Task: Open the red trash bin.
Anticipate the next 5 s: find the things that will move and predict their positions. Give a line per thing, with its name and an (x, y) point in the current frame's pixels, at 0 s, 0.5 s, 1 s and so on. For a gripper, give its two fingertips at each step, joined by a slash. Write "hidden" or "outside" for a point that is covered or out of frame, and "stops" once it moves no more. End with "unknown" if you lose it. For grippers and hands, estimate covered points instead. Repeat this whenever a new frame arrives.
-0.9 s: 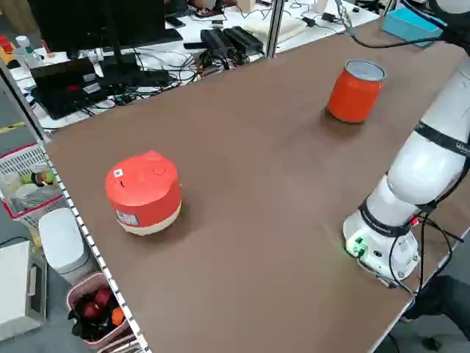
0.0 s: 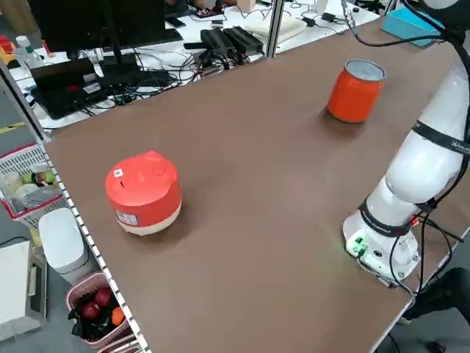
left gripper: outside outside outside (347, 47)/(351, 47) (349, 57)/(353, 57) (351, 66)/(354, 66) (351, 71)/(355, 71) stops
right gripper: outside outside outside outside outside outside outside (393, 31)/(397, 32) (390, 45)/(394, 46) (383, 58)/(386, 59) (378, 63)/(382, 65)

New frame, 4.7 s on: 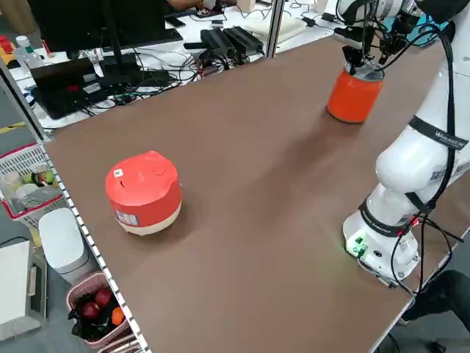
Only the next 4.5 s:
left gripper: (351, 74)/(355, 74) (351, 74)/(355, 74) (351, 74)/(355, 74) (351, 74)/(354, 74) (350, 74)/(354, 74) (336, 48)/(339, 48) (313, 21)/(316, 21) (284, 10)/(288, 10) outside outside

